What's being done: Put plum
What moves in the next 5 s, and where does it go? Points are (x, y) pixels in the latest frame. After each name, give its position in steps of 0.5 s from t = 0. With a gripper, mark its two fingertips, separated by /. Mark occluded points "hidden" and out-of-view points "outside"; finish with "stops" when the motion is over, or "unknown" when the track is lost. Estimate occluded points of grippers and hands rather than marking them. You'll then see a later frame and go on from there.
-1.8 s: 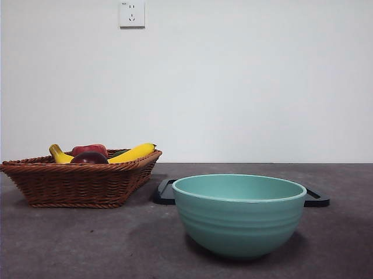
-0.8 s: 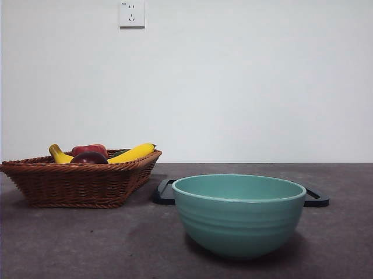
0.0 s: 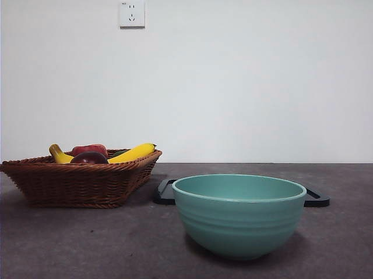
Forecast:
dark red plum: (90, 169) (90, 169) (90, 169) (90, 169) (90, 169) (90, 169) (89, 169) (89, 163) (112, 112) (184, 82) (232, 163)
left gripper: outside outside outside outside (34, 94)/(86, 74) (53, 132)/(103, 120) (65, 159)/(107, 155) (73, 168)/(107, 168) (97, 118)/(131, 122) (166, 91)/(208, 90) (212, 164)/(257, 172)

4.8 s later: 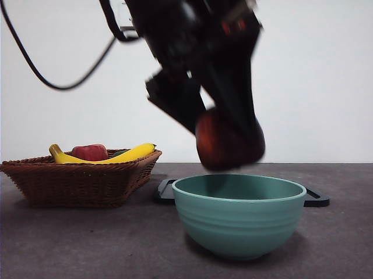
dark red plum: (230, 138) (237, 204) (235, 206) (236, 206) (236, 206) (236, 206) (236, 206) (236, 206) (235, 191) (224, 132) (223, 157)
teal bowl: (240, 216) (239, 216) (237, 216) (238, 216) (238, 216) (238, 216) (238, 216) (239, 216) (237, 201) (224, 139) (223, 162)
left gripper: (209, 141)/(255, 145) (218, 202)/(260, 216) (221, 178)/(265, 188) (195, 87)/(236, 80) (129, 26)/(163, 3) (100, 60)/(130, 9) (90, 72)/(119, 10) stops
right gripper: outside outside outside outside outside outside outside (282, 151)/(314, 167) (268, 184)/(276, 184) (254, 131)/(261, 133) (248, 156)/(253, 157)

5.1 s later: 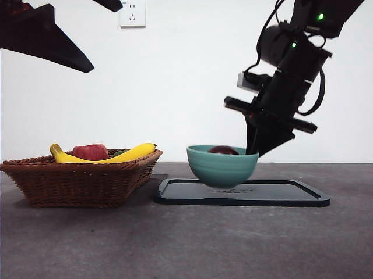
dark red plum: (223, 162) (224, 169) (224, 171) (224, 171) (224, 171) (224, 171) (224, 171) (224, 171) (224, 171) (224, 171) (223, 167)
teal bowl: (223, 166) (223, 174) stops
left gripper: (92, 70)/(121, 9) (92, 70)/(121, 9) (92, 70)/(121, 9) (92, 70)/(121, 9) (92, 70)/(121, 9) (104, 59)/(135, 2) (156, 48)/(189, 9) (192, 104)/(226, 85) (206, 147)/(239, 140) (210, 166)/(242, 164) (211, 169)/(240, 169)
right gripper: (248, 161)/(252, 162) (247, 164)/(261, 166) (282, 51)/(300, 59) (325, 28)/(343, 45) (340, 31)/(357, 50) stops

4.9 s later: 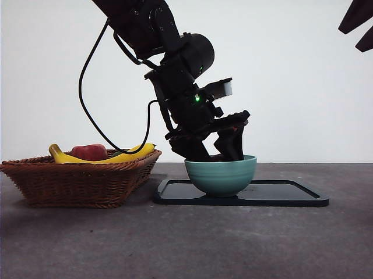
dark red plum: (223, 170) (227, 146) (187, 56) (120, 40) (93, 112) (89, 161) (89, 169) stops
left gripper: (210, 172)/(239, 173) (214, 143)/(244, 146) (174, 55)/(205, 51) (105, 37)/(138, 35) (78, 108)/(113, 111) (75, 158)/(109, 164) (76, 147)/(108, 147) (80, 100)/(108, 91) (60, 43)/(87, 24) (46, 24)/(72, 0) (46, 24)/(72, 0)
right gripper: (341, 31)/(358, 50) (341, 31)/(358, 50) (342, 32)/(359, 50) (342, 33)/(360, 51) (342, 33)/(360, 51) (342, 33)/(360, 51) (342, 33)/(360, 51) (342, 33)/(360, 51) (342, 33)/(360, 51) (341, 32)/(359, 50) (319, 39)/(338, 57)

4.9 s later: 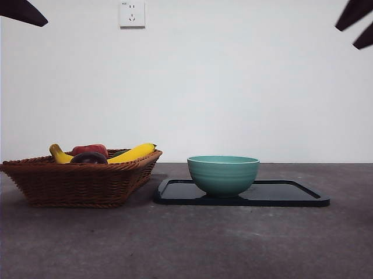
teal bowl: (223, 176) (223, 176) (223, 176) (227, 176) (242, 102) (251, 80) (244, 156) (232, 214) stops
right gripper: (338, 29)/(356, 48) (272, 65)/(295, 80) (254, 125)/(275, 134) (254, 166)/(259, 167) (271, 93)/(276, 94) (282, 69)/(289, 71) (276, 140)/(284, 140) (260, 194)/(277, 191) (255, 155)/(285, 162) (293, 59)/(320, 85) (313, 5)/(338, 42)

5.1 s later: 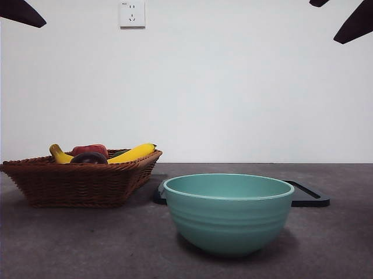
left gripper: (45, 25)/(71, 0) (46, 19)/(72, 0) (49, 2)/(75, 0) (49, 2)/(75, 0) outside outside outside outside outside outside outside
right gripper: (313, 5)/(337, 42) (314, 7)/(335, 39) (303, 0)/(326, 26) stops

